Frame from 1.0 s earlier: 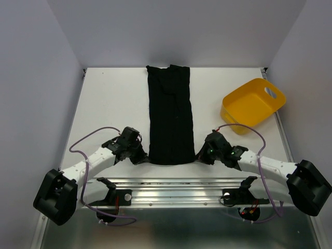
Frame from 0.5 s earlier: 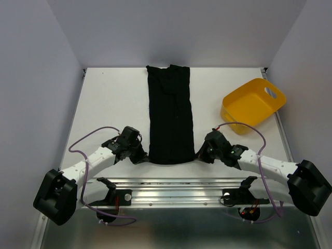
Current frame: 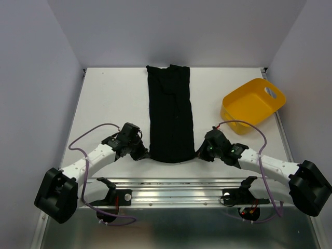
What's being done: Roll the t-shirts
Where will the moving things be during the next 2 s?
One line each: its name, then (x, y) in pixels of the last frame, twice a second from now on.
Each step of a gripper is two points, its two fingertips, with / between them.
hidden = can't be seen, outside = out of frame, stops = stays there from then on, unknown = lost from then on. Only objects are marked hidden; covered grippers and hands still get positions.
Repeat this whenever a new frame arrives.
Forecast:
robot's left gripper: (150, 155)/(150, 155) (149, 146)/(149, 146) (149, 140)/(149, 140) (151, 138)/(151, 138) (148, 137)/(152, 134)
robot's right gripper: (194, 155)/(194, 155) (193, 145)/(193, 145) (193, 141)/(193, 141) (193, 140)/(193, 140) (193, 135)/(196, 136)

